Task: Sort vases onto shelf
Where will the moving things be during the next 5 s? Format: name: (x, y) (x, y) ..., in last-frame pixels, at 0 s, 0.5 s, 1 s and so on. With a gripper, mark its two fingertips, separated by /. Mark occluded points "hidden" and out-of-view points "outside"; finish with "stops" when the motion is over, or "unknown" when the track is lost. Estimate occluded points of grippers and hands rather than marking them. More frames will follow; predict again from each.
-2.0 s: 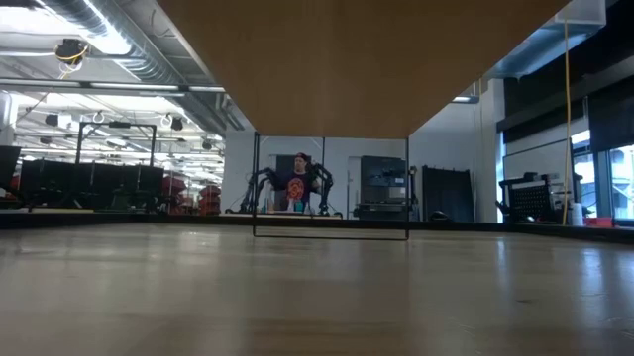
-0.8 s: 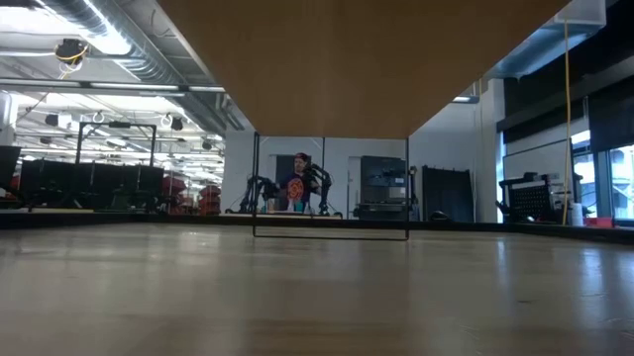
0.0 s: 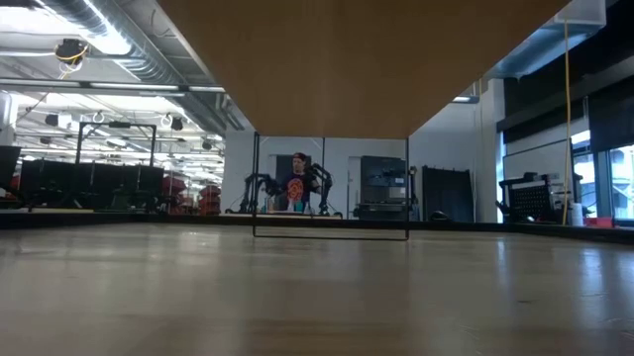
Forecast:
green glass vase: hidden hidden hidden hidden (620, 148) (607, 42) hidden hidden hidden hidden hidden

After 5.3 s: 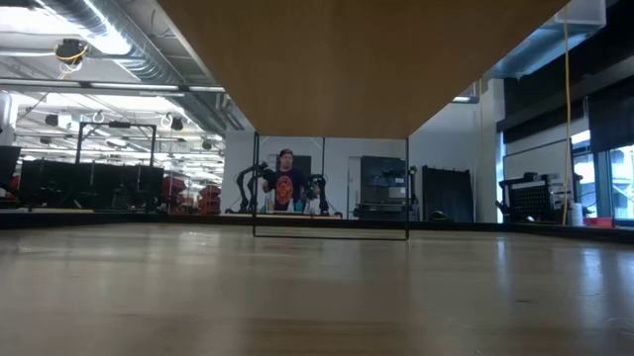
green glass vase: hidden hidden hidden hidden hidden hidden (628, 205) (598, 221) (566, 219) stops
robot's right gripper: outside outside outside outside outside outside outside outside outside (458, 19)/(459, 19) (525, 107)/(526, 107)

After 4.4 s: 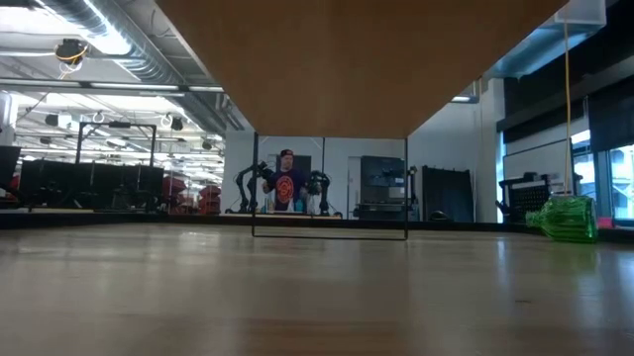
green glass vase: (566, 219) (566, 219) (566, 219) (559, 219) (543, 219) (532, 219) (525, 219) stops
robot's right gripper: outside (515, 96)/(516, 96) (586, 149)/(586, 149) (609, 189)/(609, 189) (584, 194)/(584, 194) (523, 190)/(523, 190) (470, 144)/(483, 145) (468, 155)/(501, 161) (477, 25)/(503, 45) outside outside

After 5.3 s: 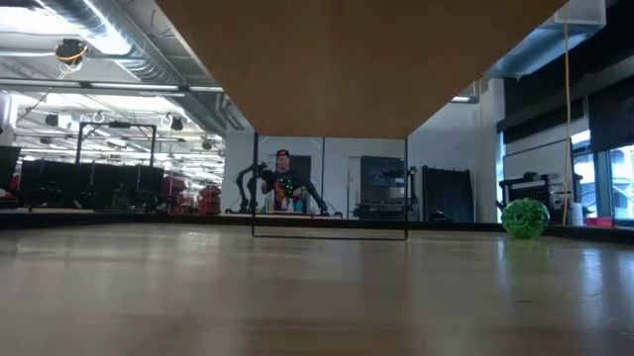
robot's left gripper: outside outside outside outside outside outside outside outside outside (247, 7)/outside outside

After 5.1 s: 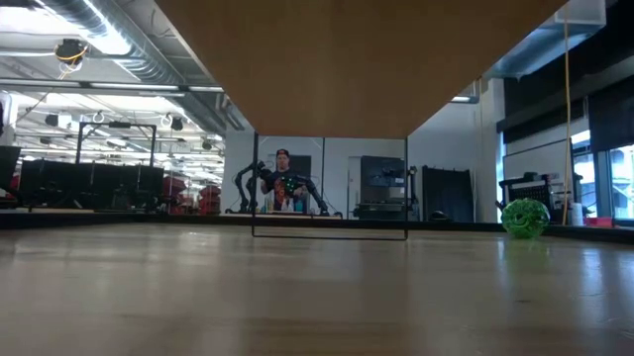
robot's right gripper: outside outside outside outside outside outside outside outside outside/(360, 3) outside/(352, 13) (345, 7)/(347, 20)

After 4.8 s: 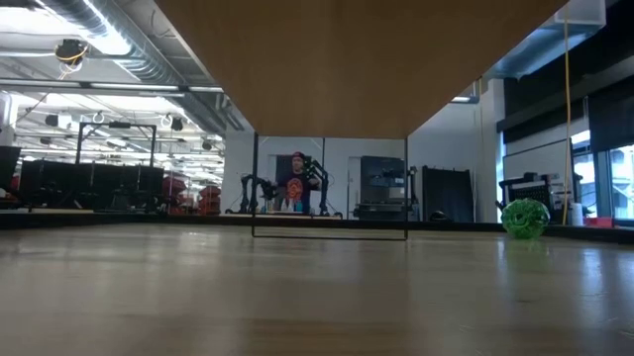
robot's right gripper: (346, 8)/(348, 21) (340, 6)/(343, 19) (340, 8)/(342, 21) (339, 6)/(341, 19) (339, 3)/(344, 33) outside/(359, 24) outside/(387, 17) (462, 15)/(466, 41) (519, 118)/(550, 124) (504, 187)/(537, 194) (493, 204)/(524, 210)

